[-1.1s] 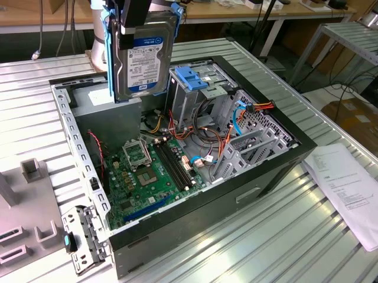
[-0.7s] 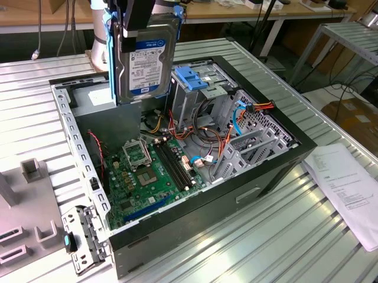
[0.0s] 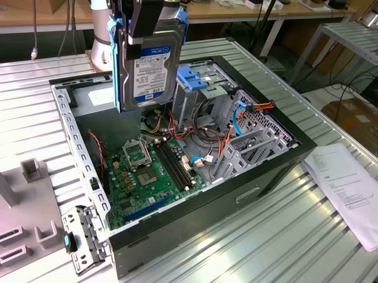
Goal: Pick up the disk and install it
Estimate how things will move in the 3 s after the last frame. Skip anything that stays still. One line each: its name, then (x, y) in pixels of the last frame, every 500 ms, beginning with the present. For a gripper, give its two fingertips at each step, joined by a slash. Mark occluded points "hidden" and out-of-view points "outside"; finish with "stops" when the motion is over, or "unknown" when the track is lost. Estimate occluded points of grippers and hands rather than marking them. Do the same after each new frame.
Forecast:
hard drive in blue caddy: (149, 64) (152, 68) (155, 70) (161, 70) (166, 71) (172, 71) (177, 71)
gripper: (127, 49)/(135, 59) (130, 53)/(138, 63) (133, 57)/(141, 67) (141, 59)/(149, 69) (149, 58)/(157, 68) (156, 58)/(164, 67) (158, 56)/(166, 66)

